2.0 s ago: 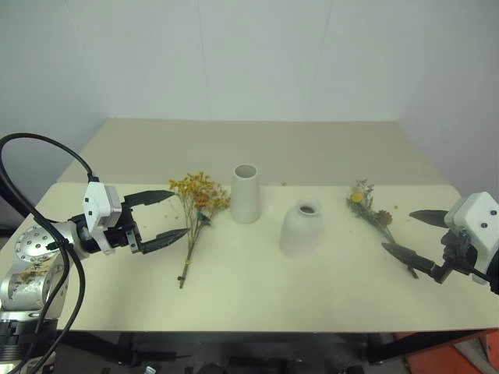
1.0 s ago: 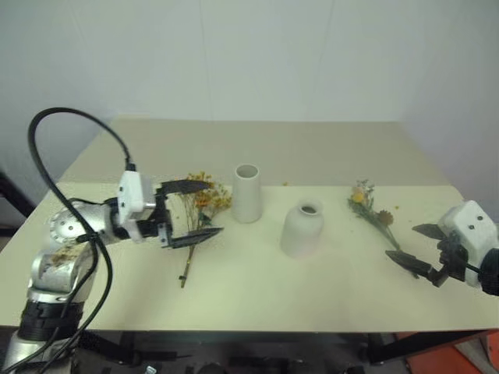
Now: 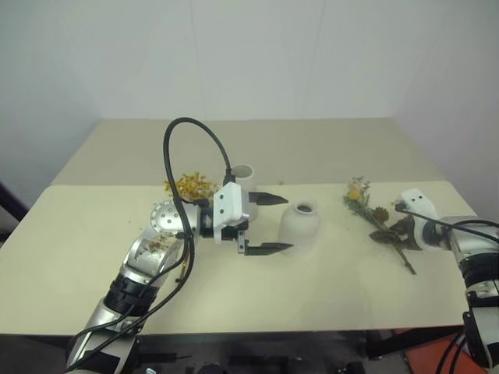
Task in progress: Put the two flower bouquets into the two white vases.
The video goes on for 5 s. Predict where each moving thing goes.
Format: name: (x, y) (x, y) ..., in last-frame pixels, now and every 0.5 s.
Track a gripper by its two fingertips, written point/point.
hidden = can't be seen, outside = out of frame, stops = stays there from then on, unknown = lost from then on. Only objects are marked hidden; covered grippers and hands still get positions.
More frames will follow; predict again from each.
green bouquet with pine cone: (375, 219) (373, 210) (385, 152) (385, 84) (353, 92) (321, 101) (314, 113) (314, 127) (334, 148) (301, 175) (303, 175)
left gripper: (288, 202)/(293, 245) (281, 202)/(286, 245) (269, 199)/(274, 241) (263, 196)/(268, 238) (259, 197)/(265, 238) (256, 197)/(262, 238) (255, 197)/(261, 238) (256, 197)/(262, 238) (254, 196)/(262, 236) (251, 193)/(260, 231) (215, 198)/(234, 225)
right gripper: (388, 228)/(369, 235) (385, 221)/(381, 224) (392, 175)/(389, 177) (380, 126)/(375, 128) (348, 138)/(343, 140) (316, 151)/(311, 153) (307, 161)/(301, 162) (304, 171)/(297, 172) (324, 185)/(292, 196) (316, 200)/(288, 223) (321, 228)/(305, 267)

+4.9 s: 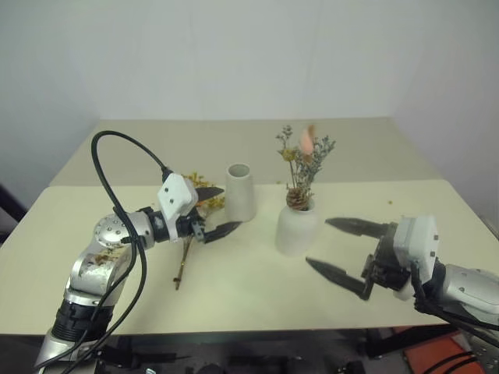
yellow flower bouquet: (196, 217) (196, 217) (196, 217) (194, 214) (185, 199) (164, 149) (173, 93) (187, 51) (236, 65) (242, 83) (236, 103)
left gripper: (224, 190)/(242, 222) (187, 225)/(206, 235) (189, 230)/(201, 236) (189, 231)/(194, 234) (181, 216)/(186, 218) (166, 165)/(171, 167) (189, 114)/(193, 116) (214, 78)/(218, 79) (254, 111)/(257, 113) (253, 129)/(255, 131) (242, 135)/(251, 143)
right gripper: (325, 221)/(306, 258) (309, 248)/(303, 292) (308, 246)/(301, 288) (307, 246)/(299, 286) (307, 247)/(299, 287) (306, 244)/(298, 283) (305, 230)/(290, 265) (308, 216)/(285, 247) (316, 219)/(292, 249) (324, 198)/(296, 228) (320, 201)/(293, 231)

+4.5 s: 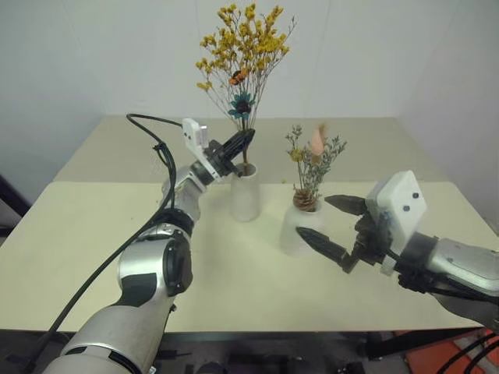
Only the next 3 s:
yellow flower bouquet: (242, 83) (236, 103) (229, 123) (235, 136) (239, 138) (238, 141) (237, 142)
left gripper: (253, 129)/(255, 131) (242, 135)/(251, 143) (231, 142)/(248, 156) (228, 146)/(246, 167) (179, 178)/(193, 206) (152, 199)/(163, 239) (148, 200)/(160, 243)
right gripper: (324, 198)/(296, 228) (320, 201)/(293, 231) (317, 205)/(290, 233) (315, 204)/(288, 231) (336, 215)/(309, 241) (409, 214)/(382, 242) (428, 214)/(402, 243)

